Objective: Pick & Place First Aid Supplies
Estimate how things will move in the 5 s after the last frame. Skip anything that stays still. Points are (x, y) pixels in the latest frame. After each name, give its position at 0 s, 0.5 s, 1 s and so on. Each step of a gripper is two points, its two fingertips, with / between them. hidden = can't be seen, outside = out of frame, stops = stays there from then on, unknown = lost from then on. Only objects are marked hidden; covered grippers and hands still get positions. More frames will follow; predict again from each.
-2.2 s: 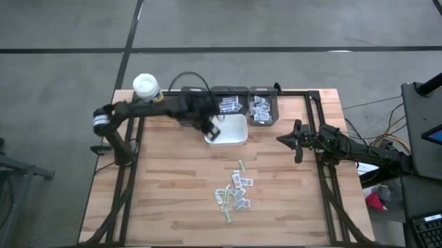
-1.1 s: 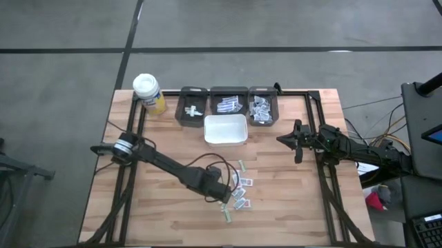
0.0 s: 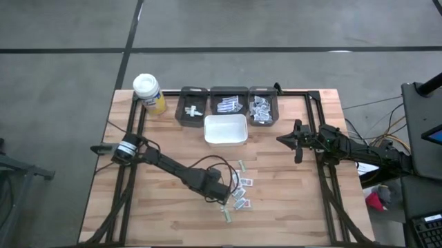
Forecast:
robot's left gripper: (213, 194)/(214, 194) (202, 185)/(202, 185) (209, 189)/(210, 190) (203, 188)/(207, 190) (204, 190)/(207, 192) (203, 192)/(203, 192) (213, 154)/(213, 154) (198, 99)/(198, 99) (195, 103)/(196, 104) (199, 109)/(202, 111) (209, 167)/(211, 172)

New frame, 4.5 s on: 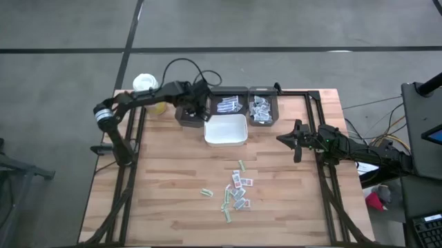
robot's left gripper: (199, 109)/(202, 111) (209, 167)/(211, 172) (207, 187)/(210, 191) (206, 188)/(209, 192) (207, 190)/(207, 190) (213, 160)/(213, 160) (213, 172)/(214, 173) (215, 183)/(217, 184) (214, 185)/(217, 186) (214, 185)/(214, 185) (209, 176)/(209, 176)

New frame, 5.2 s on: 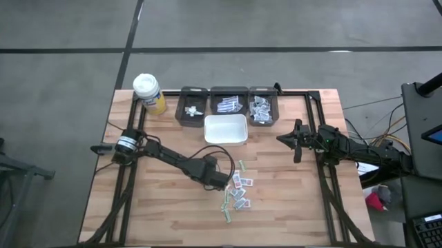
robot's left gripper: (209, 176)/(209, 176) (208, 175)/(211, 176) (211, 175)/(214, 176) (210, 174)/(213, 176) (208, 177)/(209, 177) (206, 151)/(206, 151) (191, 97)/(191, 97) (196, 103)/(198, 104) (215, 118)/(217, 120) (241, 145)/(243, 148) (249, 160)/(250, 164)

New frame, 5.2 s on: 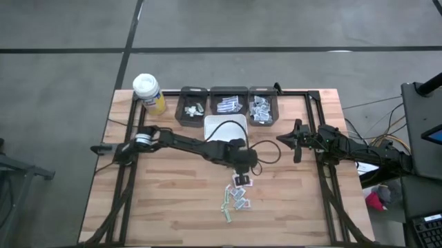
robot's left gripper: (249, 160)/(250, 164) (246, 161)/(247, 165) (245, 165)/(245, 169) (245, 169)/(245, 169) (221, 133)/(221, 133) (202, 109)/(202, 109) (199, 111)/(199, 111) (203, 113)/(206, 116) (222, 161)/(224, 166) (229, 189)/(232, 193) (228, 193)/(232, 196)

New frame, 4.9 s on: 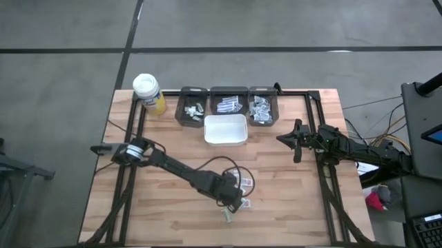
robot's left gripper: (228, 194)/(232, 197) (227, 190)/(231, 193) (223, 191)/(226, 193) (215, 188)/(216, 189) (217, 187)/(219, 188) (217, 191)/(219, 192) (214, 191)/(216, 192) (216, 185)/(218, 186) (214, 185)/(218, 187) (213, 188)/(219, 189) (212, 187)/(212, 187)

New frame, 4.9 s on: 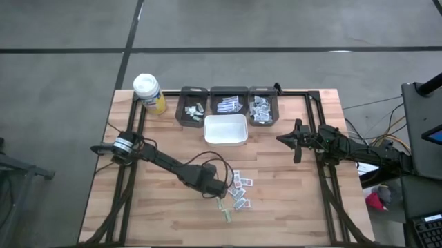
robot's left gripper: (212, 187)/(213, 187) (215, 164)/(215, 164) (194, 107)/(194, 107) (193, 105)/(193, 105) (197, 105)/(200, 106) (218, 139)/(221, 142) (221, 179)/(224, 182) (222, 193)/(224, 197) (221, 193)/(223, 196) (220, 195)/(222, 198) (217, 194)/(219, 196)

